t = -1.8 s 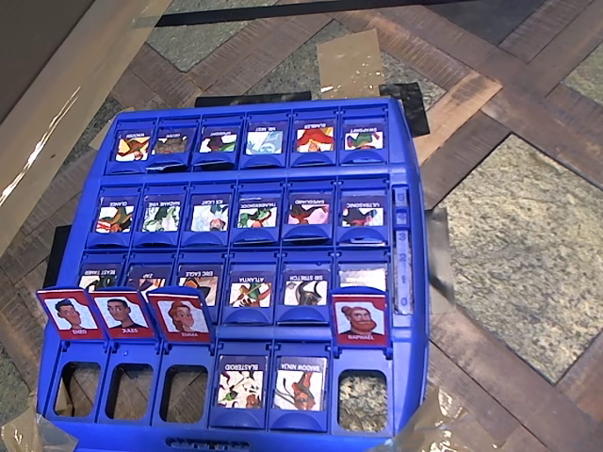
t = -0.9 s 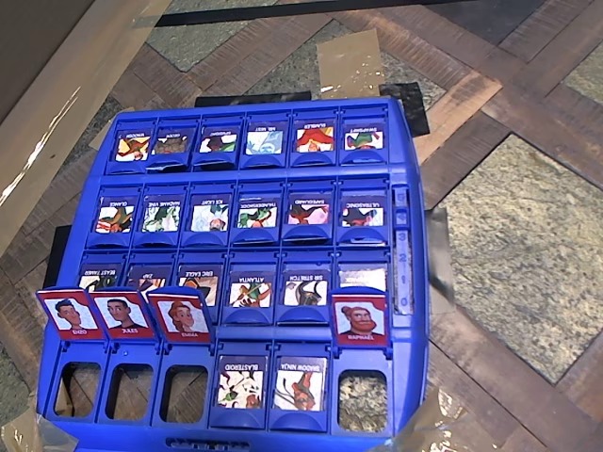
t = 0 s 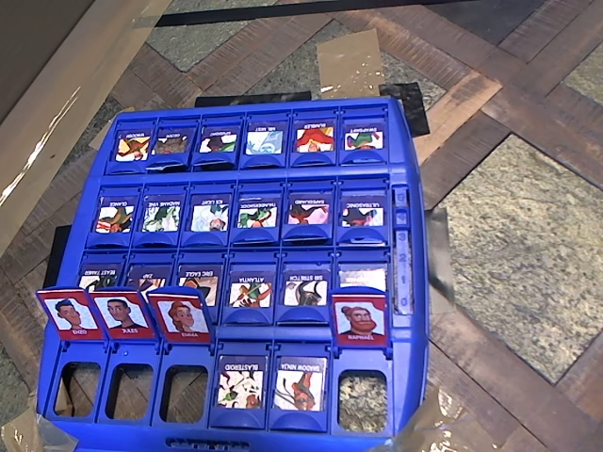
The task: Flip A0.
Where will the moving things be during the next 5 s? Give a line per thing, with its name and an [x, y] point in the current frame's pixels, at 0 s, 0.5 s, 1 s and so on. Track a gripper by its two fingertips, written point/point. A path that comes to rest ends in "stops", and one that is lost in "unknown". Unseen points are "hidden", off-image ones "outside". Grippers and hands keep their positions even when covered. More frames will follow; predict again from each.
blue Enzo character flap: [72, 315] [72, 315] [72, 315] [72, 315] [72, 315] [72, 315] [72, 315] [72, 315] [72, 315] [64, 334] [67, 355]
red robot gripper: outside outside outside outside outside outside outside [22, 162]/[26, 152] [59, 219]/[62, 212] [80, 289]/[83, 283] [61, 259]/[66, 252]

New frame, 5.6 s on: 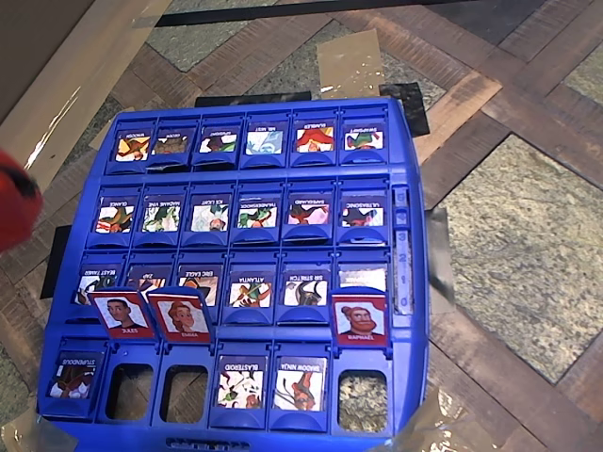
red robot gripper: [29, 193]/[35, 186] [12, 82]/[18, 61] outside outside outside outside outside outside outside outside outside

